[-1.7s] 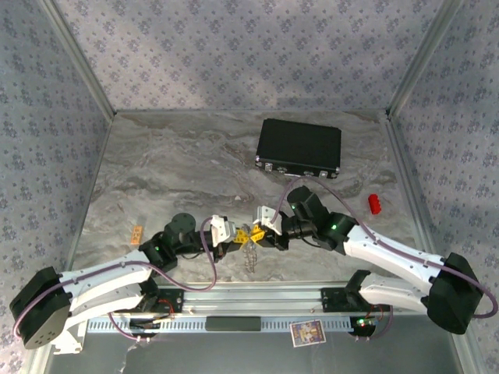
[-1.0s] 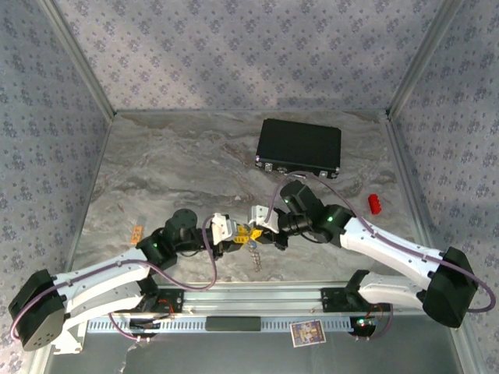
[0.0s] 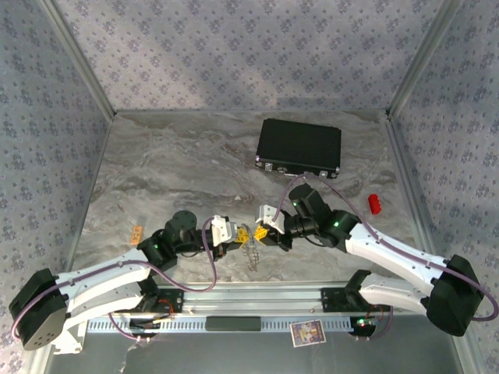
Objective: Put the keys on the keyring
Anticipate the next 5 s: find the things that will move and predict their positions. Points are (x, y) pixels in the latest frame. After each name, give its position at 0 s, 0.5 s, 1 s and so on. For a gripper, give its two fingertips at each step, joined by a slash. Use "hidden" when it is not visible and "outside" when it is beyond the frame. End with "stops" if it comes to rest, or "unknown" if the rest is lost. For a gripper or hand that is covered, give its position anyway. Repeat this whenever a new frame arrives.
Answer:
robot's right gripper: (255, 237)/(256, 235) (253, 240)/(253, 238) (254, 242)/(255, 233) (252, 237)/(252, 237) (251, 237)/(251, 237) (258, 240)/(258, 231) (255, 238)/(255, 233) (254, 238)/(254, 237) (251, 240)/(252, 235) (256, 245)/(256, 234) (251, 249)/(252, 239)

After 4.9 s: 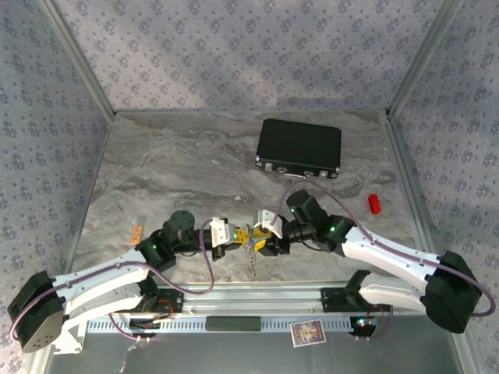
large metal keyring disc: (250, 249) (248, 248) (248, 246) (252, 246) (241, 245) (219, 241) (207, 238) (219, 239) (232, 239) (236, 238) (236, 238)
key with blue tag: (252, 241) (252, 240) (253, 239) (256, 239) hidden hidden hidden hidden hidden (270, 226) (270, 226)
key with green tag: hidden hidden hidden hidden hidden hidden (202, 228) (210, 224) (221, 217) (227, 214) (227, 214)
robot's left gripper: (248, 237)/(248, 237) (248, 235)/(248, 235) (248, 235)/(248, 235) (247, 235)/(247, 235) (237, 212)/(243, 226) (183, 182)/(199, 188) (160, 183)/(177, 184) (162, 190)/(178, 190) (160, 196)/(176, 196) (160, 198)/(177, 199) (138, 192)/(167, 190)
robot's right gripper: (253, 247)/(254, 237) (250, 242)/(251, 238) (253, 236)/(253, 235) (258, 236)/(258, 235) (260, 232)/(260, 231) (225, 225)/(225, 224) (207, 218)/(207, 217) (243, 225)/(243, 224) (265, 227)/(265, 225) (278, 231)/(278, 222) (308, 192)/(320, 184)

